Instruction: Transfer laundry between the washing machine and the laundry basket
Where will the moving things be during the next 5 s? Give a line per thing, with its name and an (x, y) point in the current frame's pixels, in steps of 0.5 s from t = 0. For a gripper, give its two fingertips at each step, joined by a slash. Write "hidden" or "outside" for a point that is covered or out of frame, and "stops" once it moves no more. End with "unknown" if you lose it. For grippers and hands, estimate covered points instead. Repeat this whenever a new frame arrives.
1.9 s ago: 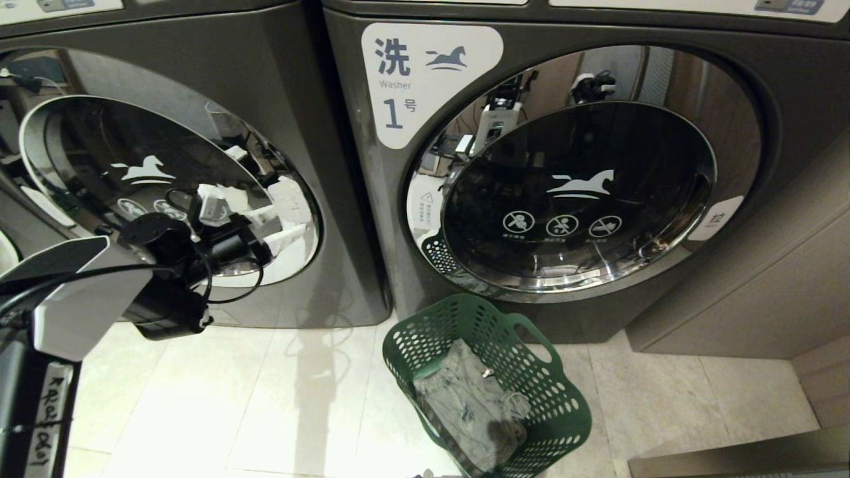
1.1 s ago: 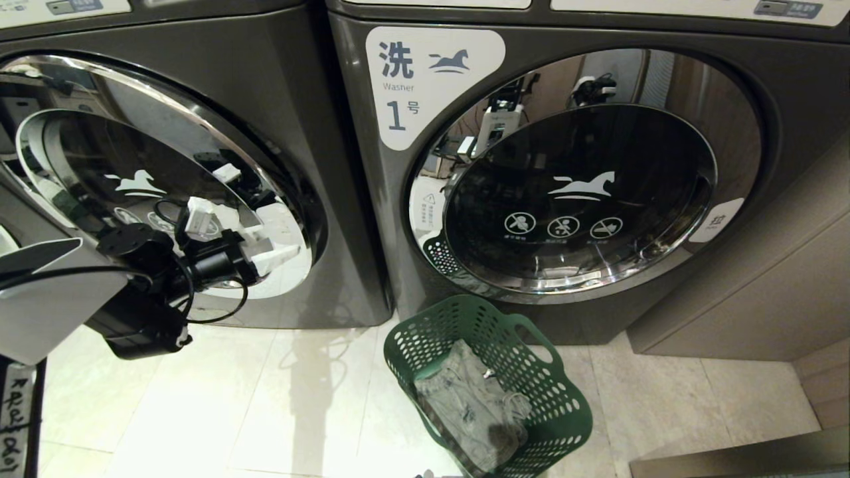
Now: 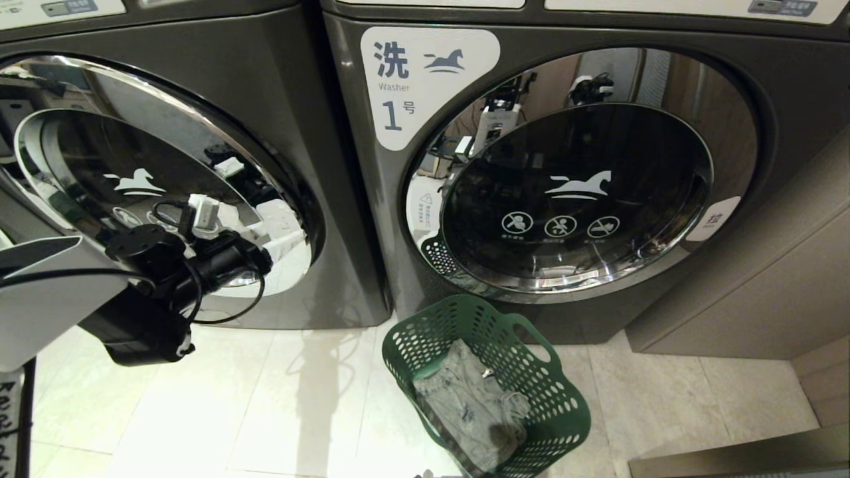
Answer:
round chrome and glass washer door: (149, 178) (151, 177) (145, 181) (127, 204) (97, 251) (53, 307) (20, 332) (5, 339) (10, 337) (23, 332) (37, 326)
robot's left gripper: (281, 223)/(305, 236) (249, 219)/(285, 227) (215, 187)/(261, 194) outside/(59, 21) outside (27, 49)/(73, 36) (62, 94)/(64, 93) (109, 299)/(112, 299) (150, 437)/(153, 439) (76, 354)/(80, 354) (90, 308)/(93, 308)

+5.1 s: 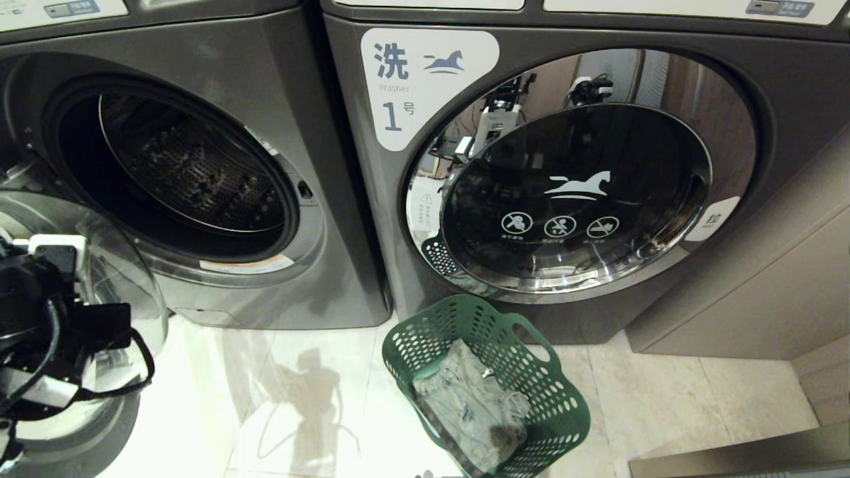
round chrome and glass washer door: (39, 325) (19, 333) (5, 337) (1, 337) (0, 337) (0, 334) (0, 327) (0, 316) (0, 299) (0, 285) (0, 277)
robot's left gripper: (84, 307)/(87, 307) (68, 301)/(71, 301) outside/(3, 302) outside outside outside outside outside (97, 300)/(100, 301) (117, 446)/(121, 446) outside

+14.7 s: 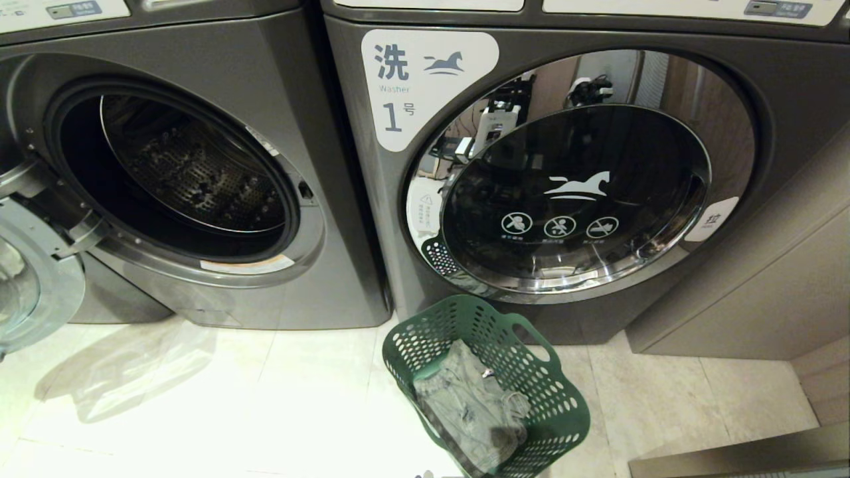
round chrome and glass washer door: (0, 276) (0, 276) (0, 276) (0, 276) (0, 276) (0, 276) (1, 276) (5, 275) (10, 274) (27, 271) (39, 268)

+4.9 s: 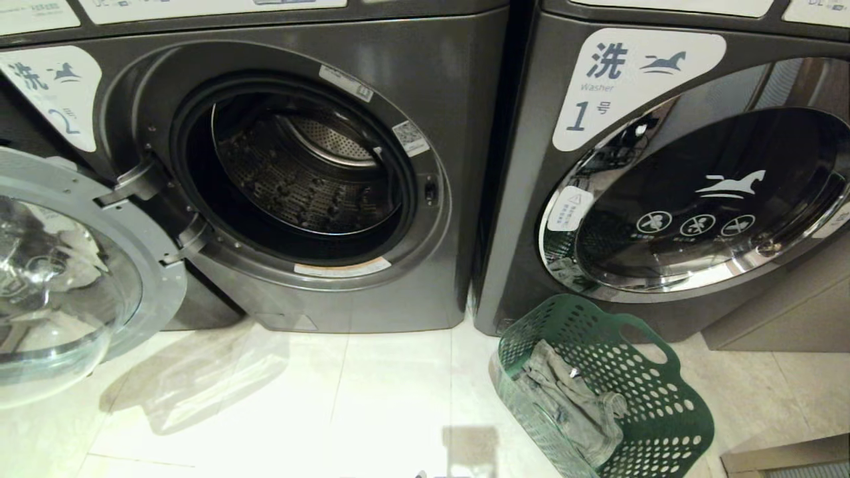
round chrome and glass washer door: (40, 268) (37, 267) (33, 266) (20, 262) (5, 256) (0, 251) stops
robot's right gripper: outside outside outside outside outside outside outside (743, 395)/(746, 395) (700, 393)/(702, 393) (670, 389)/(698, 390) (628, 345)/(667, 339)

